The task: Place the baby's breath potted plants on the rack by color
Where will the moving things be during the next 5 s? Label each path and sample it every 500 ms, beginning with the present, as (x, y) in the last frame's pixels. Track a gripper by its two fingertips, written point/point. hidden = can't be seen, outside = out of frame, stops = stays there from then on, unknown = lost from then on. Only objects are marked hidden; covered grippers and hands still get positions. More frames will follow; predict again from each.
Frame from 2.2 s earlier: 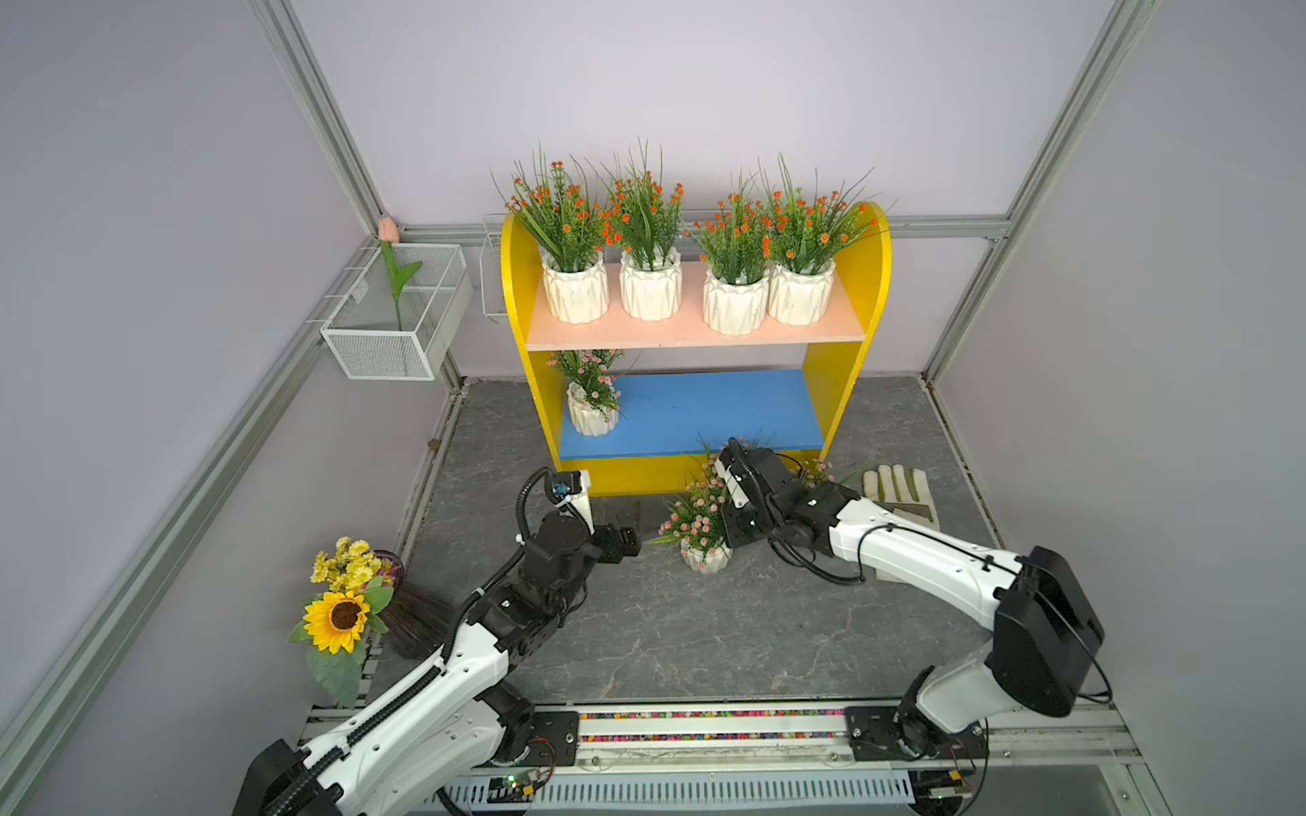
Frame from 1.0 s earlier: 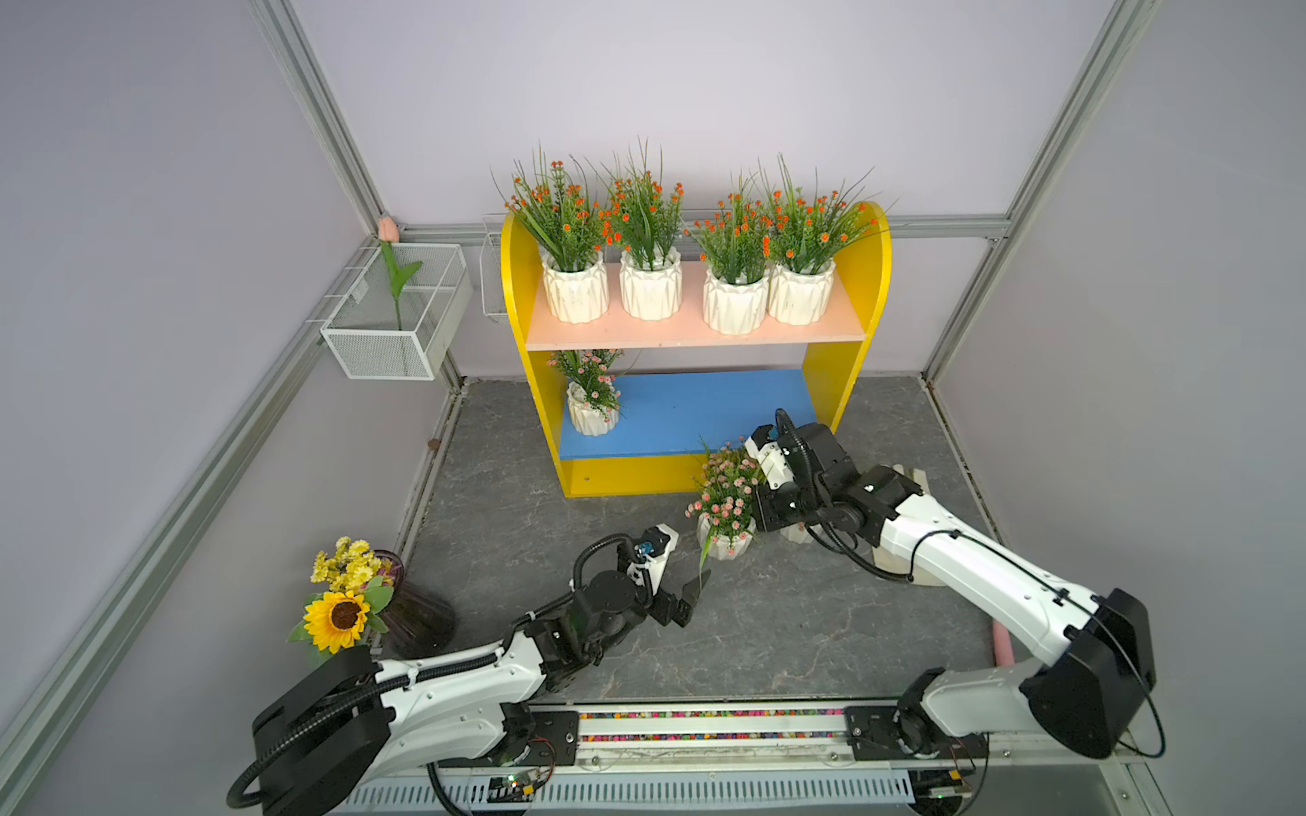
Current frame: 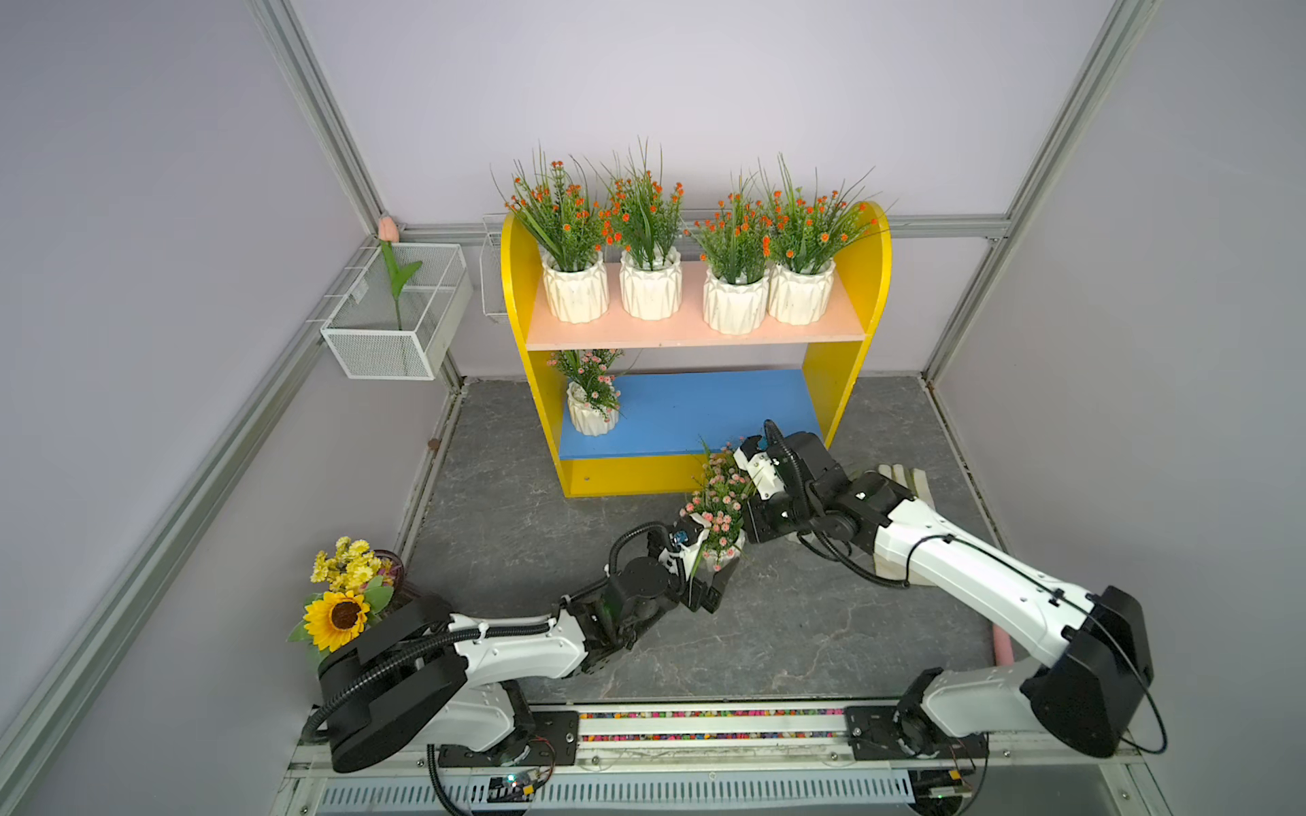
pink baby's breath in white pot: (716, 524) (718, 528) (722, 528) (721, 530) (715, 529) (703, 498) (688, 447) (681, 410) (684, 396) (663, 390) (655, 390)
robot's left gripper: (692, 527)/(737, 562) (692, 527)/(739, 560) (694, 526)/(740, 556) (694, 527)/(738, 556) (686, 528)/(732, 556) (647, 508)/(695, 527) (641, 461)/(692, 475) (647, 402)/(697, 411) (652, 402)/(699, 409) (635, 396)/(682, 397) (633, 397)/(679, 395)
robot's right gripper: (732, 520)/(736, 518) (731, 526)/(736, 525) (732, 527)/(736, 527) (730, 528)/(736, 527) (729, 527)/(739, 525) (761, 518)/(775, 516) (774, 536)/(789, 535) (777, 544)/(793, 543) stops

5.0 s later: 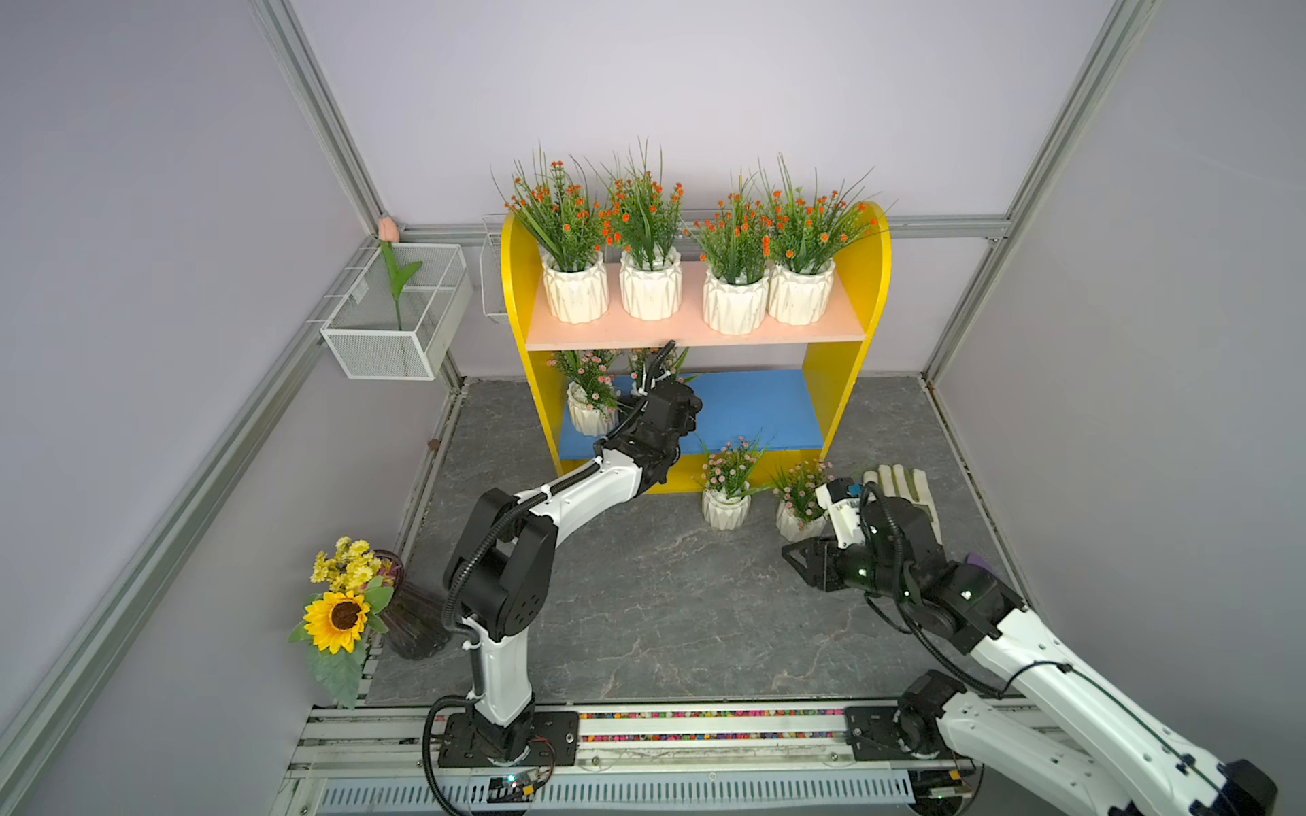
robot's left gripper: (633, 397)/(679, 395) (628, 397)/(678, 392) (625, 403)/(675, 397) (625, 408)/(676, 402) (619, 420)/(671, 415) (626, 453)/(679, 453) (614, 473)/(668, 474) (612, 473)/(666, 474) (611, 472)/(666, 473) (609, 480)/(663, 482) (624, 493)/(676, 502)
robot's right gripper: (783, 551)/(801, 549) (781, 550)/(804, 548) (769, 552)/(792, 549) (753, 546)/(777, 544) (751, 536)/(775, 536) (747, 514)/(763, 514) (743, 495)/(755, 495) stops

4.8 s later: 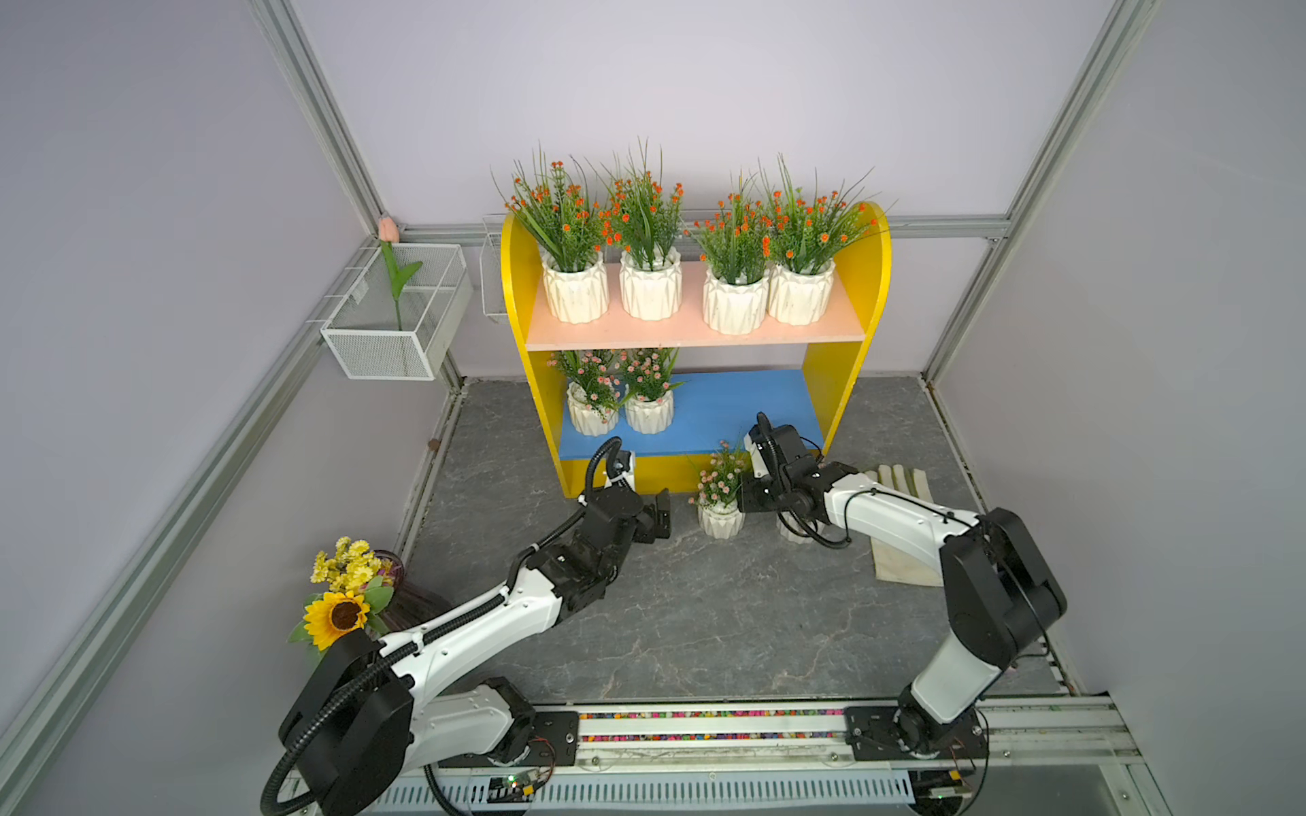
pink baby's breath in white pot: (720, 496) (726, 501) (724, 505) (722, 509) (720, 515) (721, 515) (726, 502) (732, 489) (736, 455) (738, 412) (736, 397)
robot's left gripper: (612, 489)/(665, 493) (643, 507)/(692, 522) (673, 526)/(718, 550) (691, 529)/(735, 554) (693, 523)/(739, 548) (694, 522)/(738, 543) (693, 524)/(736, 545) (700, 508)/(745, 528) (714, 464)/(763, 481) (712, 418)/(761, 431) (710, 405)/(757, 415)
robot's right gripper: (738, 493)/(742, 493) (742, 495)/(746, 495) (738, 499)/(741, 499) (737, 506)/(741, 506) (732, 516)/(735, 516) (729, 523)/(732, 523) (727, 516)/(739, 516) (776, 516)/(793, 516) (807, 539)/(826, 540) (813, 548)/(833, 549) (818, 550)/(838, 550)

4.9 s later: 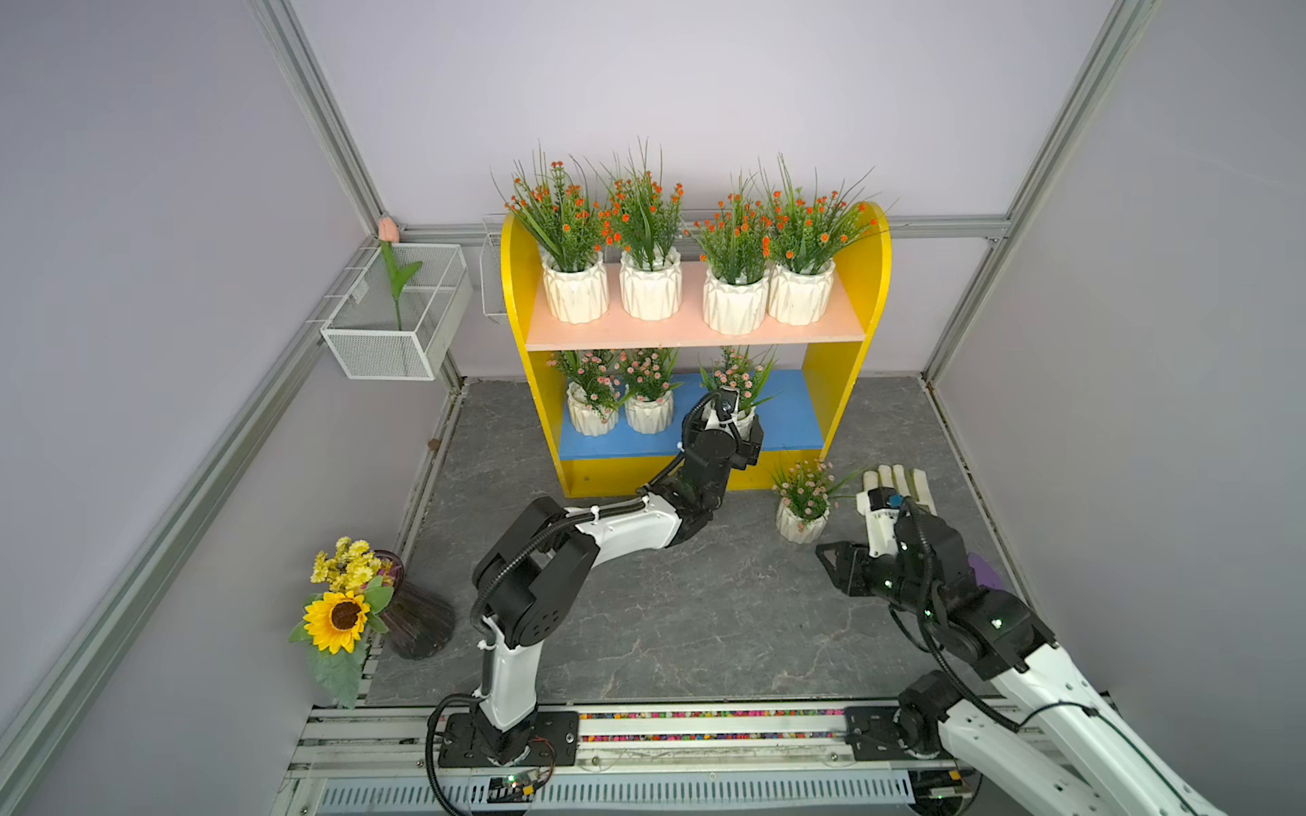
pink baby's breath in white pot: (737, 398) (733, 392) (718, 391) (705, 390) stops
robot's left gripper: (709, 407)/(756, 418) (705, 396)/(751, 404) (685, 392)/(730, 394) (681, 394)/(731, 393) (679, 399)/(729, 397) (677, 407)/(728, 406) (681, 430)/(734, 433) (691, 473)/(742, 485) (710, 505)/(757, 528) (709, 508)/(755, 531) (709, 515)/(755, 540)
robot's right gripper: (817, 549)/(837, 550) (818, 553)/(838, 554) (820, 554)/(841, 555) (817, 555)/(843, 557) (817, 554)/(847, 555) (819, 548)/(854, 552) (834, 532)/(862, 539) (836, 525)/(850, 530) (832, 512)/(844, 516) (826, 505)/(836, 508) (821, 502)/(831, 505)

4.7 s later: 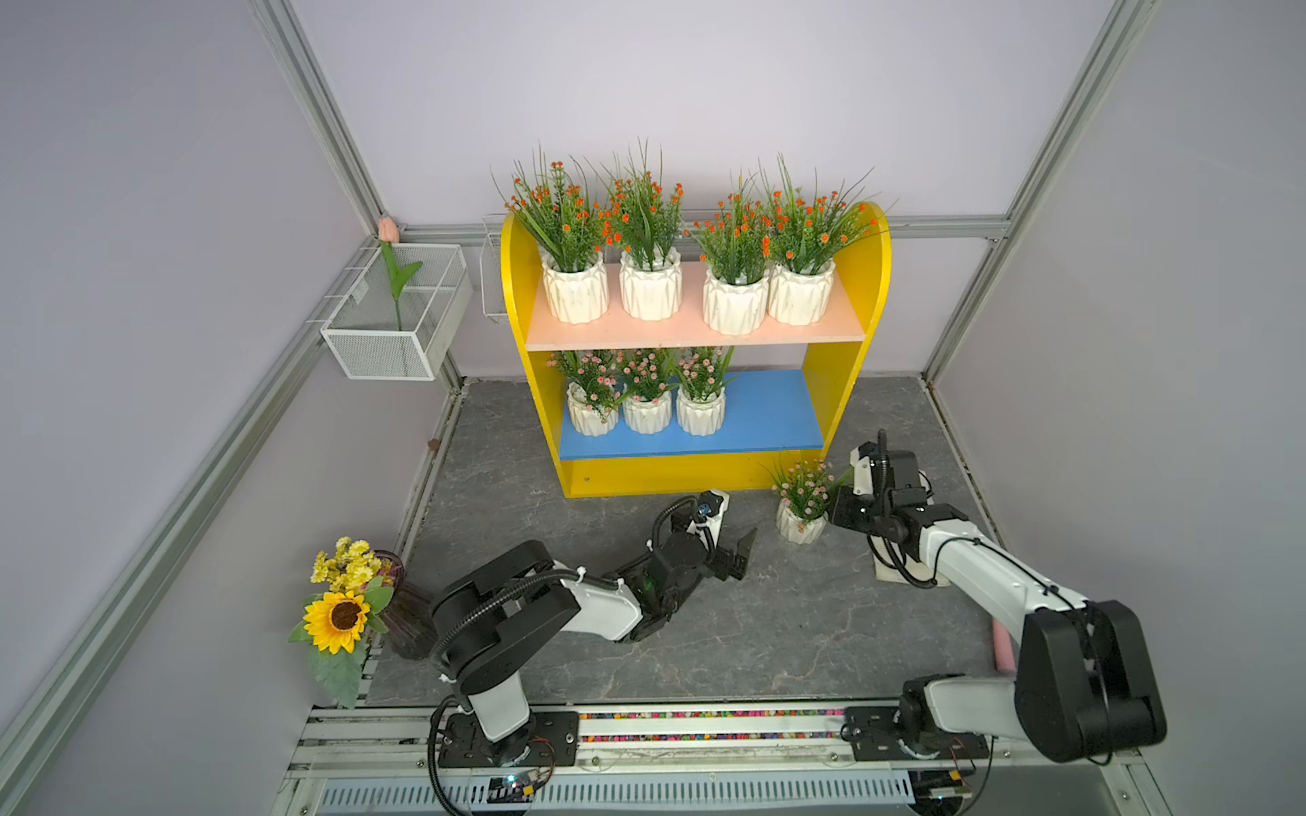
pink baby's breath in white pot: (804, 502) (801, 501) (797, 500) (794, 504) (790, 512) (784, 506) (780, 513) (777, 520) stops
robot's left gripper: (709, 508)/(755, 532) (709, 515)/(755, 540) (712, 516)/(758, 542) (713, 516)/(759, 544) (724, 522)/(767, 554) (741, 529)/(782, 565) (745, 517)/(788, 550) stops
robot's right gripper: (824, 503)/(834, 506) (818, 501)/(828, 504) (812, 501)/(821, 502) (812, 499)/(817, 500) (808, 511)/(813, 512) (800, 504)/(805, 505) (792, 513)/(796, 514) stops

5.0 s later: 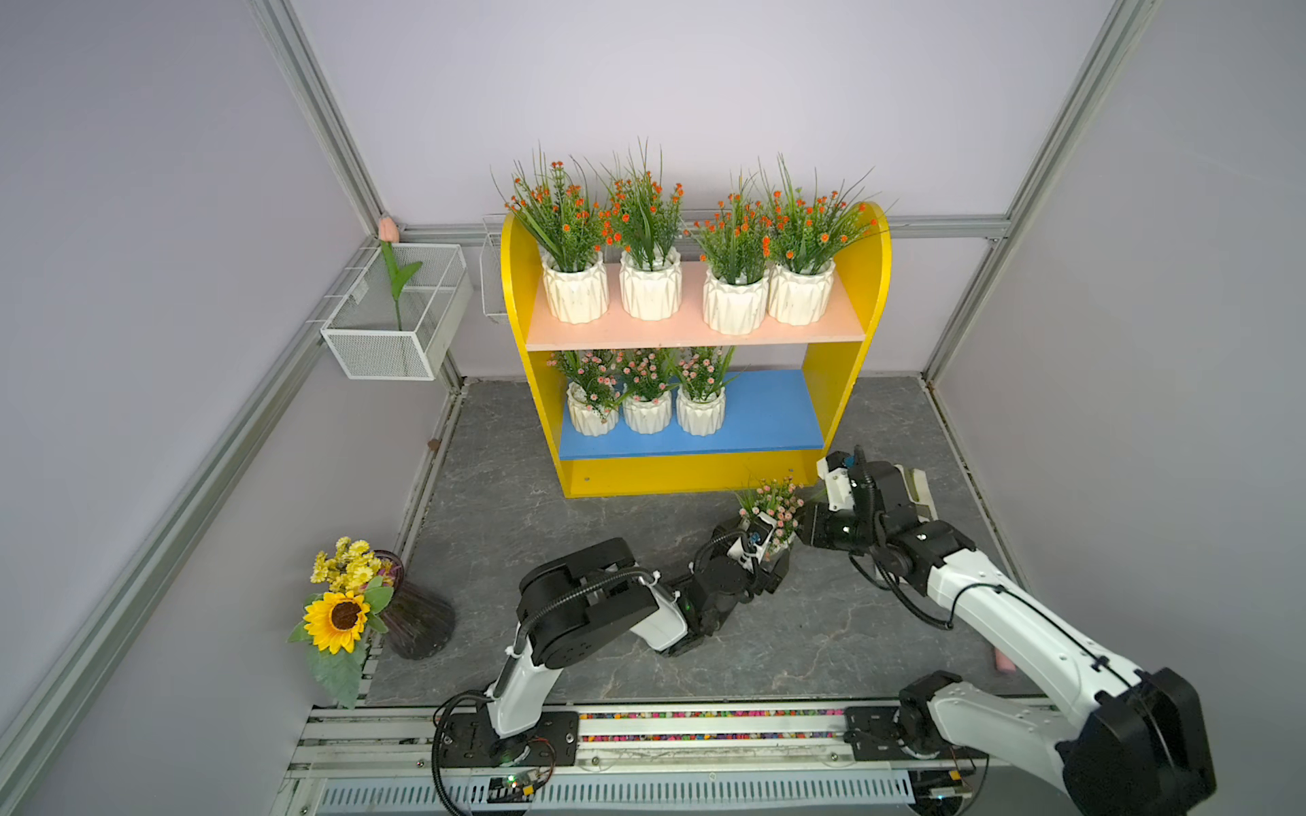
pink baby's breath in white pot: (769, 524) (778, 488) (786, 451) (795, 417) (794, 399) (785, 393) (777, 392) (769, 390) stops
robot's left gripper: (749, 517)/(790, 546) (749, 505)/(790, 533) (755, 466)/(799, 491) (767, 423)/(814, 444) (768, 412)/(814, 429) (753, 404)/(798, 415) (752, 399)/(797, 408) (745, 401)/(795, 409) (740, 405)/(790, 413) (732, 452)/(784, 465) (640, 481)/(692, 490)
robot's right gripper: (787, 519)/(799, 521) (823, 522)/(841, 526) (829, 549)/(849, 554) (832, 554)/(852, 559) (834, 557)/(854, 562) (834, 559)/(854, 564) (831, 559)/(854, 566) (829, 559)/(854, 566) (826, 556)/(853, 564) (822, 550)/(850, 558) (812, 528)/(850, 537)

